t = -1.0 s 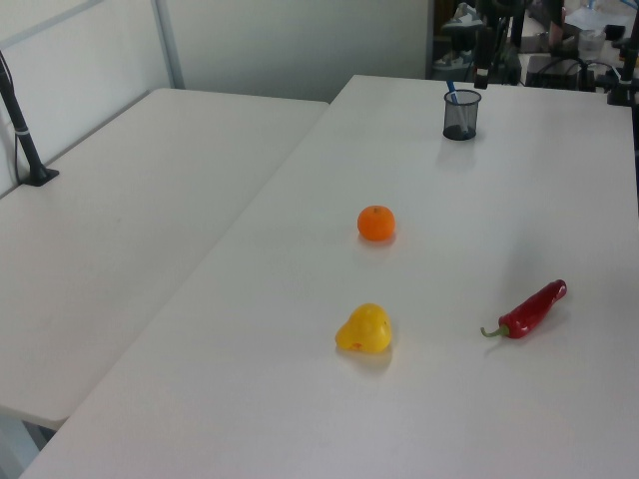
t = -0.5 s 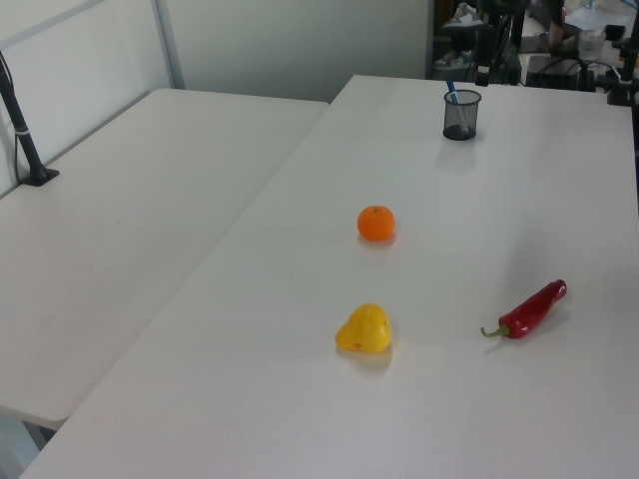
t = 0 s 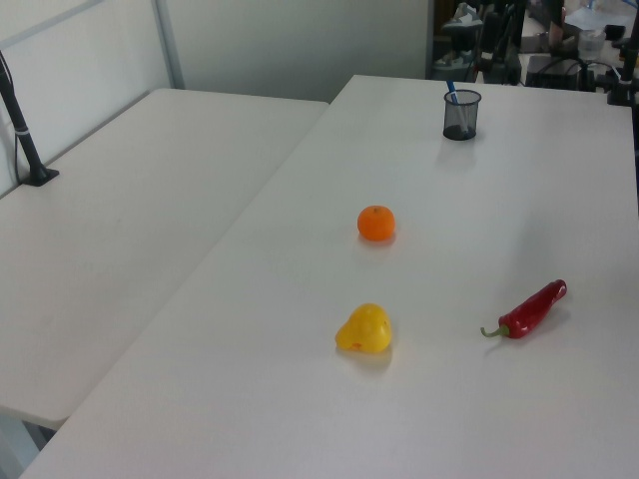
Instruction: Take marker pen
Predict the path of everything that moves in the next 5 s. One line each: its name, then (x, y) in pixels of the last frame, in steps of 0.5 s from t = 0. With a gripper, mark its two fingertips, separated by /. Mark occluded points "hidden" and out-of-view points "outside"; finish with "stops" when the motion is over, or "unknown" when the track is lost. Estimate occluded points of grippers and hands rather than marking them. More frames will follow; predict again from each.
blue and white marker pen: (458, 107) (458, 107) (458, 107) (458, 107) (458, 107) (458, 107) (458, 107) (458, 107) (457, 108) (460, 86) (470, 50)
gripper: (497, 56)/(484, 70) (497, 32)/(479, 45) (491, 20)/(465, 31) (481, 31)/(452, 40) (469, 56)/(441, 65) (463, 74)/(435, 83) (451, 80)/(434, 86) (447, 82)/(434, 87) (449, 88)/(443, 90) (449, 70)/(444, 72) (464, 14)/(459, 16)

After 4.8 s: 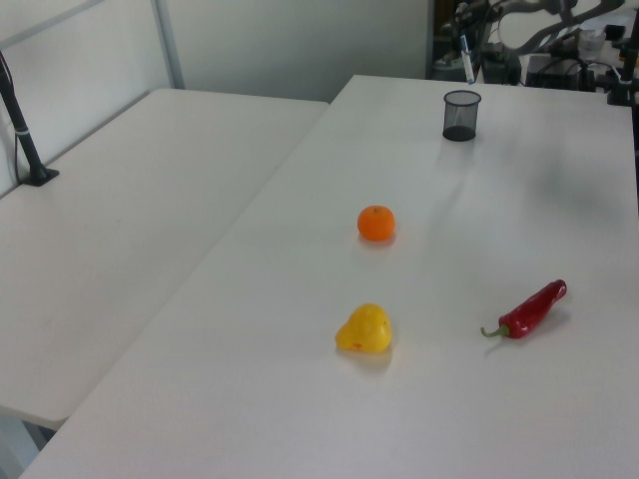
blue and white marker pen: (466, 57) (477, 39) (481, 87) (484, 139) (484, 202) (485, 245) (479, 255) (478, 260) (476, 270) stops
gripper: (458, 29)/(452, 31) (462, 13)/(457, 14) (462, 50)/(457, 52) (451, 132)/(448, 135) (447, 199)/(445, 203) (452, 240)/(450, 244) (446, 250)/(444, 255) (446, 248)/(442, 255) (446, 227)/(436, 248) (469, 135)/(456, 151) (511, 65)/(493, 77)

